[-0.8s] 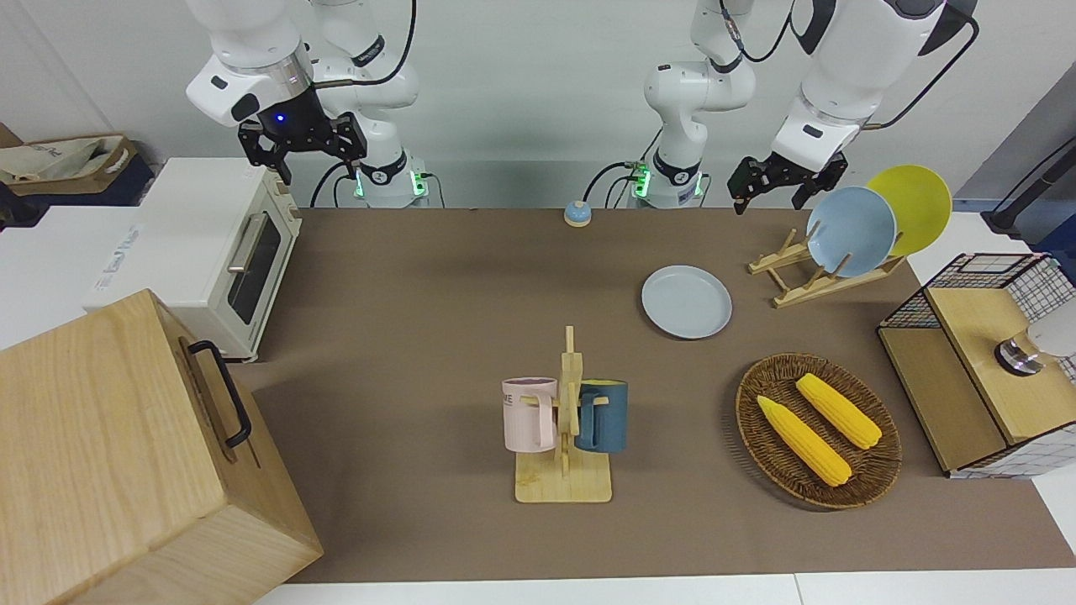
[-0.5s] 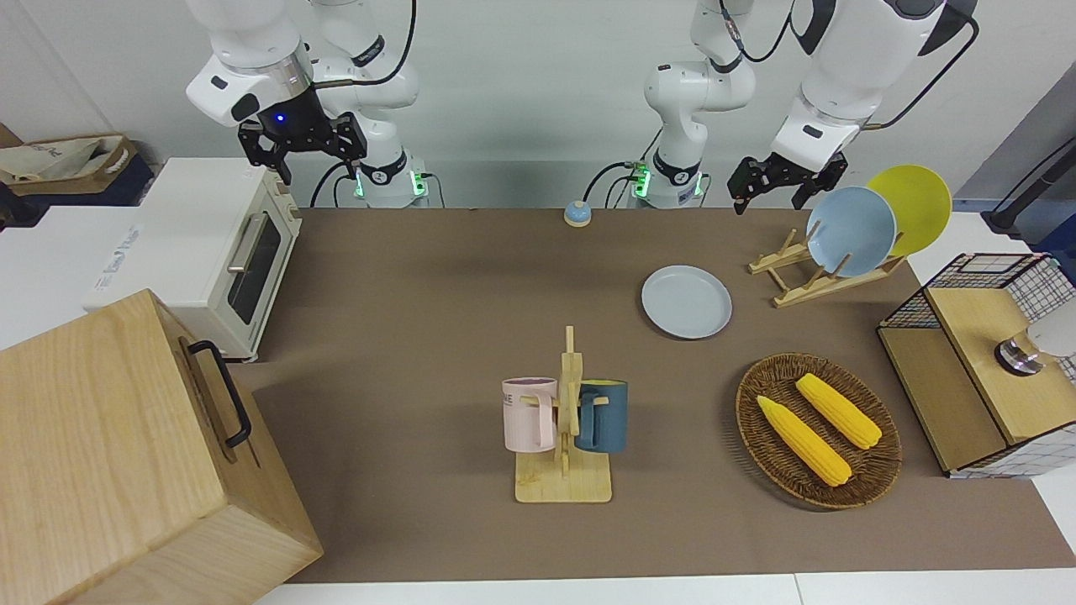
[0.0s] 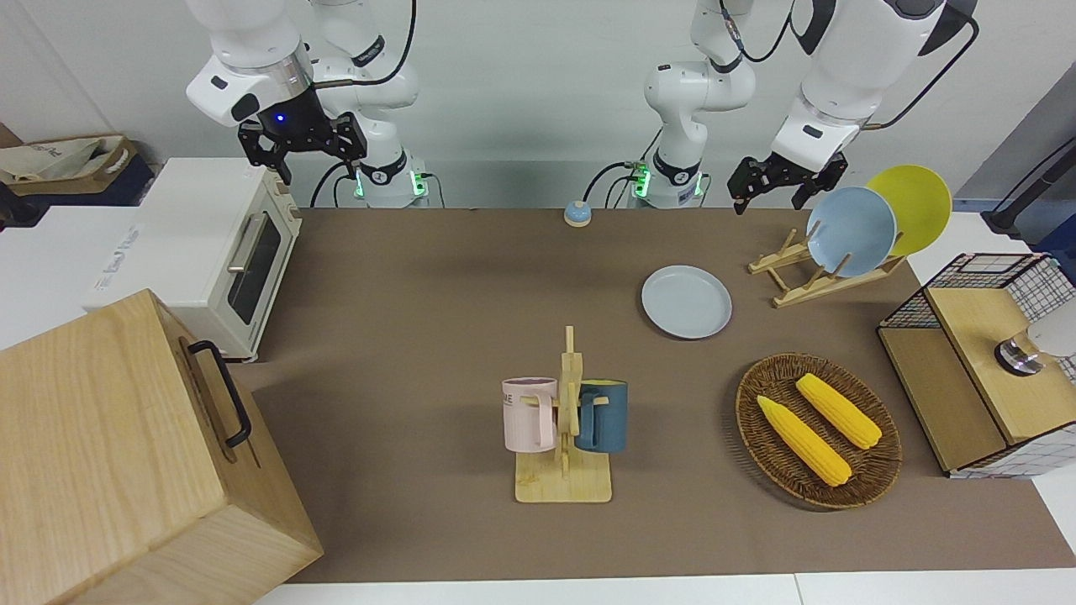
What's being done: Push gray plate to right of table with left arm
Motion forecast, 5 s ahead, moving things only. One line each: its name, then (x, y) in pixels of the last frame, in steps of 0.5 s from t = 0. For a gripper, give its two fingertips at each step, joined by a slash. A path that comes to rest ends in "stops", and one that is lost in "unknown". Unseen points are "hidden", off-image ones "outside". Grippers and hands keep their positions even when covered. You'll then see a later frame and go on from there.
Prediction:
gray plate: (686, 301) (686, 301) (686, 301) (686, 301) (686, 301) (686, 301) (686, 301) (685, 301) (684, 301) (653, 312) (602, 314)
right gripper: (738, 213)/(797, 208) (749, 223)/(805, 218) (759, 233)/(812, 228) (744, 251)/(793, 247) (716, 274)/(759, 270) (706, 287)/(746, 283) (708, 295)/(737, 292) (718, 296)/(725, 294) (718, 296)/(725, 294) (685, 305)/(692, 304) (632, 305)/(639, 303)

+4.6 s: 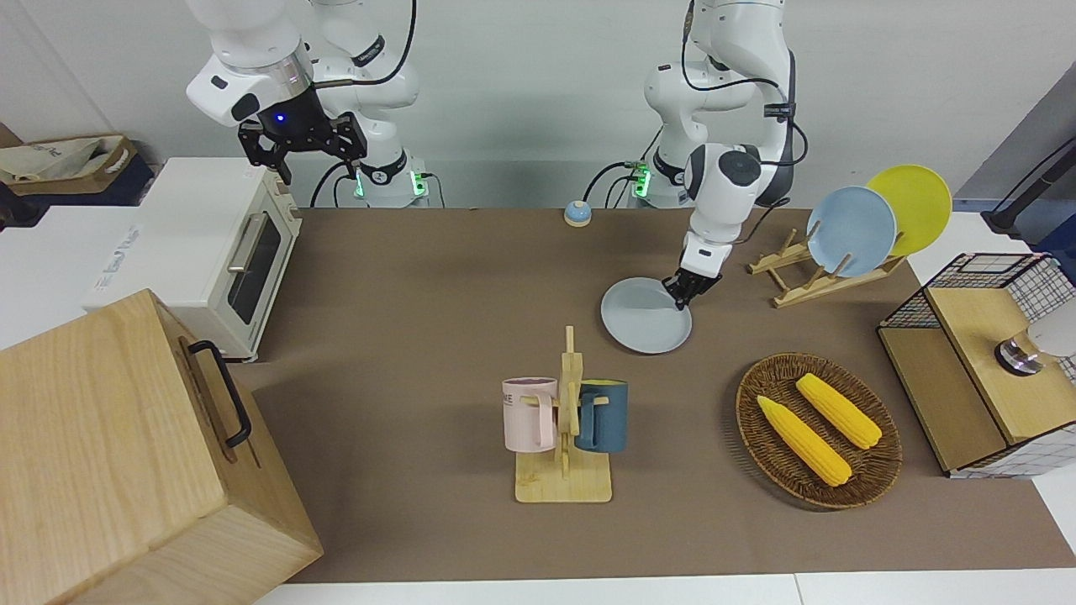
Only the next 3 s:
gray plate: (646, 314) (591, 314) (536, 314) (499, 314) stops
right gripper: (678, 308)/(684, 306) (621, 304)/(627, 303) (564, 300)/(571, 300) (523, 299)/(535, 296) (515, 303)/(541, 293) (544, 282)/(581, 269) (586, 251)/(632, 236)

